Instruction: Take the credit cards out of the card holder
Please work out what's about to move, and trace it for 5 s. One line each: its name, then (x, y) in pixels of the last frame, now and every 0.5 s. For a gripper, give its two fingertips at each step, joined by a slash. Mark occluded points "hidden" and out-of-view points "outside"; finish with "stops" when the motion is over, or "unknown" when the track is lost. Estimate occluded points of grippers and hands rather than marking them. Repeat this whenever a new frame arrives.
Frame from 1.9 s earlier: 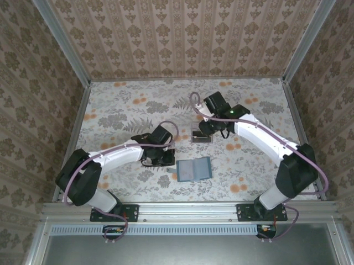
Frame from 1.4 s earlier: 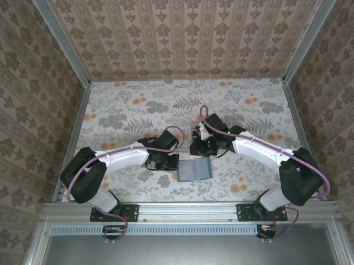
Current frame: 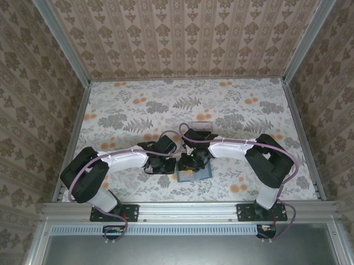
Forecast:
robot's left gripper: (171, 172)/(171, 172) (172, 172)/(172, 172) (172, 172)/(172, 172) (172, 172)/(172, 172) (172, 172)/(172, 172) (172, 172)/(172, 172) (172, 170)/(172, 170) (181, 169)/(181, 169) (191, 168)/(191, 168) (194, 169)/(195, 169) (194, 169)/(197, 169)
robot's right gripper: (181, 171)/(185, 171) (184, 170)/(193, 169) (192, 169)/(201, 168) (197, 166)/(198, 165) (203, 166)/(206, 166) (208, 166)/(212, 165) (208, 162)/(208, 162) (198, 161)/(199, 161) (199, 162)/(200, 162) (199, 165)/(200, 165) (202, 167)/(203, 167)

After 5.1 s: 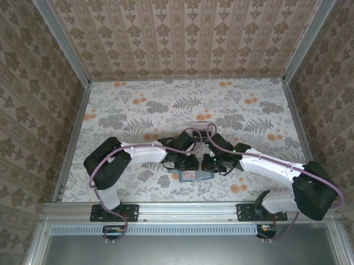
white card with red floral print: (189, 171) (188, 171) (188, 171) (188, 171) (190, 170) (191, 169) (191, 169) (191, 169) (192, 169) (192, 169) (197, 168)
robot's left gripper: (194, 169)/(197, 169) (191, 166)/(192, 166) (184, 167)/(185, 167) (183, 169)/(183, 169) (182, 170)/(183, 170) (184, 167)/(185, 167) (186, 169)/(187, 169) stops
robot's right gripper: (204, 168)/(204, 168) (200, 168)/(200, 168) (192, 167)/(193, 168) (189, 167)/(193, 168) (191, 167)/(197, 168) (193, 167)/(197, 167) (193, 167)/(198, 168) (194, 168)/(199, 168) (195, 167)/(198, 168) (196, 167)/(197, 168) (200, 166)/(201, 166)

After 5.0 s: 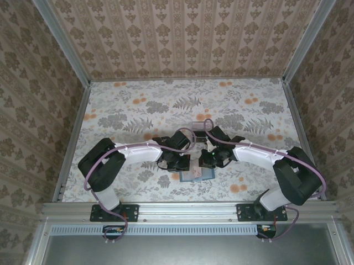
robot's left gripper: (187, 170)/(187, 170) (187, 170)/(187, 170) (187, 170)/(187, 170) (187, 170)/(187, 170) (184, 170)/(184, 170) (182, 168)/(182, 168) (178, 168)/(178, 168) (181, 167)/(181, 167) (181, 166)/(181, 166) (179, 169)/(179, 169) (177, 168)/(177, 168)
robot's right gripper: (200, 166)/(201, 166) (205, 165)/(205, 165) (201, 165)/(201, 165) (199, 167)/(201, 167) (200, 167)/(200, 167) (200, 161)/(201, 161) (202, 153)/(203, 153) (207, 140)/(207, 140) (206, 127)/(206, 127) (204, 124)/(204, 124) (204, 123)/(204, 123)

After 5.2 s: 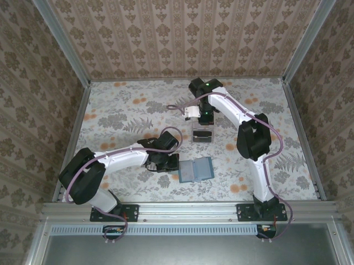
second white floral card: (202, 126) (202, 126) (202, 125) hidden hidden hidden (190, 168) stops
robot's right gripper: (205, 123)/(205, 123) (205, 126)/(205, 123) (204, 122)/(205, 117) (204, 130)/(207, 126) (197, 143)/(201, 142) (188, 156)/(191, 157) (183, 167)/(185, 168) (181, 172)/(184, 173) (182, 171)/(190, 172) (189, 171)/(199, 170) (195, 171)/(203, 170)

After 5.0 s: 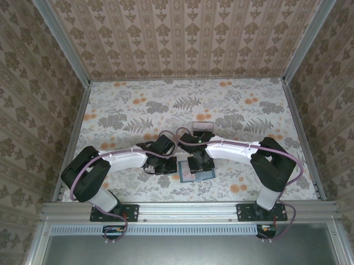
robot's left gripper: (175, 172)/(175, 172) (176, 172)/(176, 172) (177, 171)/(177, 171) (177, 170)/(177, 170) (182, 167)/(182, 167) (185, 167)/(185, 167) stops
robot's right gripper: (195, 171)/(203, 170) (202, 169)/(204, 169) (208, 170)/(213, 168) (211, 169)/(217, 166) (206, 165)/(209, 164) (193, 168)/(196, 168) (195, 169)/(198, 169) (193, 167)/(195, 168) (193, 168)/(197, 169) (196, 168)/(200, 168) (193, 166)/(196, 167)

